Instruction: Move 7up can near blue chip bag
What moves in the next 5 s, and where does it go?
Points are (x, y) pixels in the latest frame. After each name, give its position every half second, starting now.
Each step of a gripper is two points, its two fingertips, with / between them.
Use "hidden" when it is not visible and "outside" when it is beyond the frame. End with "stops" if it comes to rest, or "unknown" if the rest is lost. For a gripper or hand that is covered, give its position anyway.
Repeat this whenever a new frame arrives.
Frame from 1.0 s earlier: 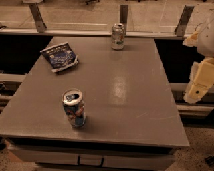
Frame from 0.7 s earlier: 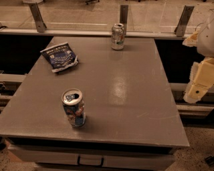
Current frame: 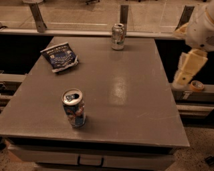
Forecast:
silver 7up can: (118, 37) (118, 37) (118, 37) (118, 37) (118, 37) (117, 37) (114, 37) (111, 38) (110, 34) (106, 36) (97, 42)
robot gripper with yellow fingers: (177, 86)/(174, 34) (157, 65)/(157, 19) (147, 53)/(151, 7) (136, 52)/(145, 12) (124, 48)/(138, 18) (116, 45)/(131, 24) (111, 42)/(121, 27) (106, 39)/(112, 30) (105, 34)/(109, 28) (101, 35)/(105, 30) (92, 42)/(95, 36)

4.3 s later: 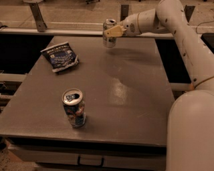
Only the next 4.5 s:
silver 7up can: (110, 34) (100, 40) (91, 46) (84, 50) (85, 50) (82, 53) stops
robot gripper with yellow fingers: (104, 33)/(108, 28) (95, 40)/(99, 34) (86, 47)/(89, 40) (79, 51)/(83, 44) (80, 51)/(83, 44) (77, 55)/(81, 47) (80, 57)/(87, 44) (87, 55)/(99, 35) (104, 37)/(118, 17) (117, 23)/(131, 4)

